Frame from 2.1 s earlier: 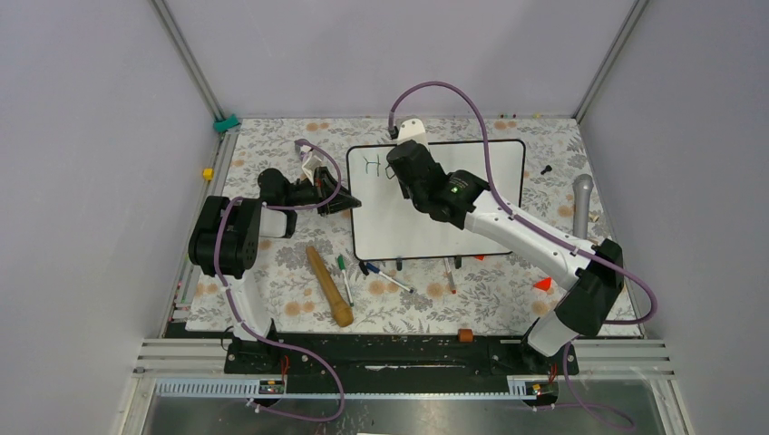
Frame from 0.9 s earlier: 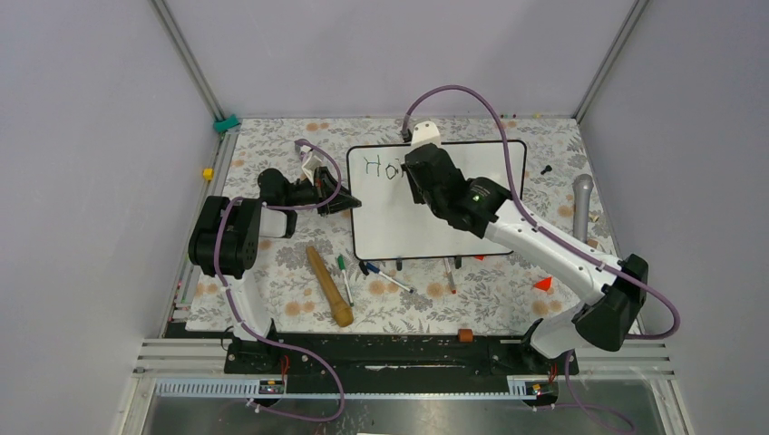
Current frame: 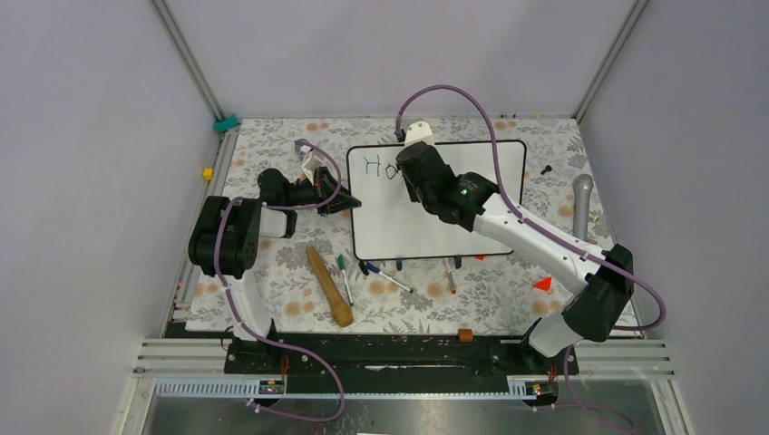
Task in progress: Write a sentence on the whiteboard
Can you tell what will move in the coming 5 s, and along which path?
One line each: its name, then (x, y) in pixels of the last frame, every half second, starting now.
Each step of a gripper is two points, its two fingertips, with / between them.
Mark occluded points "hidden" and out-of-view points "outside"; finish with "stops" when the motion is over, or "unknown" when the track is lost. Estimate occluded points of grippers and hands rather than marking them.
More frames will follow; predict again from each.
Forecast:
black-ink marker: (410, 172) (415, 166) (411, 163) (411, 169) (414, 172) (432, 169) (441, 169) stops
robot's right gripper: (418, 179)/(420, 178) (423, 175)/(425, 174) (419, 173)/(421, 172) (417, 180)/(419, 179) (423, 184)/(425, 183) (432, 179)/(434, 178) (439, 178)/(441, 177) stops

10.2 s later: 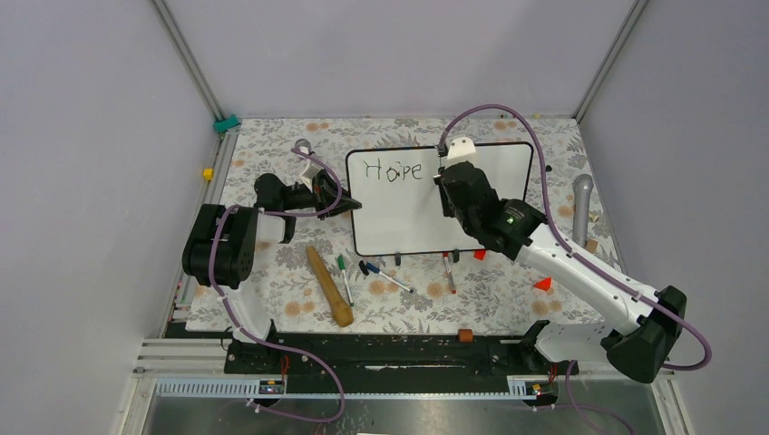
black-ink marker: (451, 181) (453, 174) (456, 167) (459, 168) (462, 169) (457, 172) (453, 172) (453, 174) (460, 177) (464, 175) (465, 172)
robot's right gripper: (448, 190)/(451, 189) (453, 181)/(455, 180) (452, 172)/(455, 172) (452, 172)/(455, 172) (460, 174)/(462, 174) (455, 180)/(458, 179) (453, 179)/(455, 179) (453, 185)/(456, 184) (459, 184)/(461, 184) (467, 180)/(470, 180) (465, 179)/(467, 178)

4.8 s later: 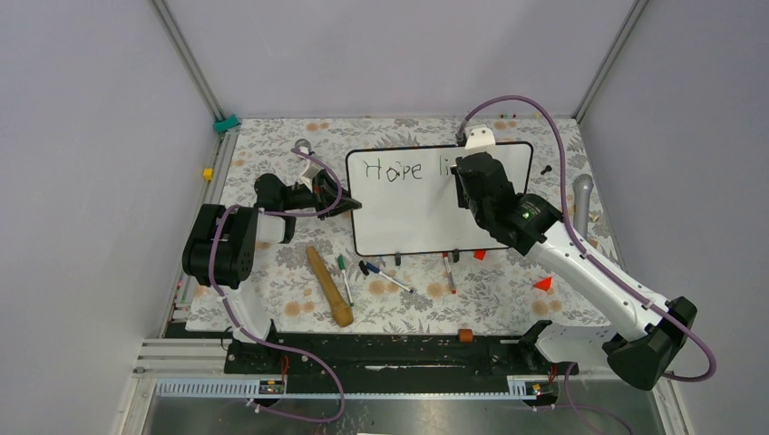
black-ink marker: (466, 173) (462, 169) (460, 172) (462, 171) (463, 166) (463, 172) (461, 179) (467, 174) (475, 167) (475, 156) (474, 157)
robot's right gripper: (466, 181)/(468, 180) (461, 178)/(463, 177) (458, 184)/(461, 183) (462, 183)/(464, 182) (463, 175)/(466, 175) (463, 187)/(466, 187) (458, 194)/(460, 193) (463, 187)/(465, 186) (471, 175)/(473, 175) (473, 167)/(475, 166) (472, 166)/(475, 166)

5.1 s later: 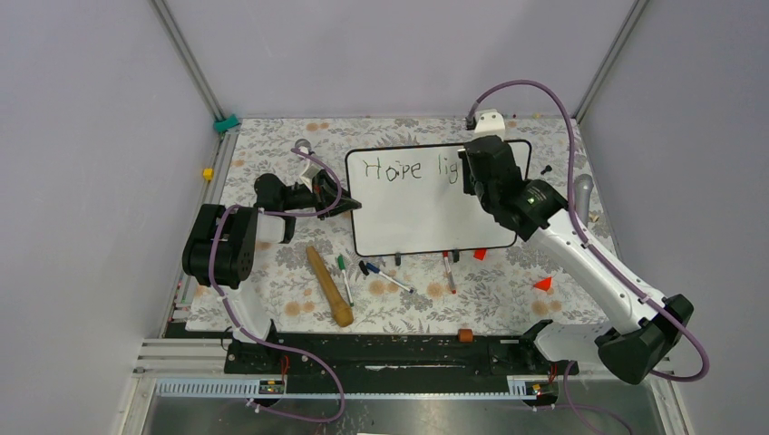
black-ink marker: (473, 157) (473, 168) (476, 163) (478, 161) (480, 166) (485, 165) (487, 162) stops
robot's right gripper: (472, 169)/(474, 168) (472, 181)/(474, 181) (473, 175)/(476, 174) (476, 173)/(478, 172) (476, 179)/(479, 179) (484, 177)/(487, 177) (482, 175)/(484, 174) (491, 171)/(494, 171) (493, 168)/(495, 167) (489, 163)/(492, 162) (486, 172)/(488, 172)

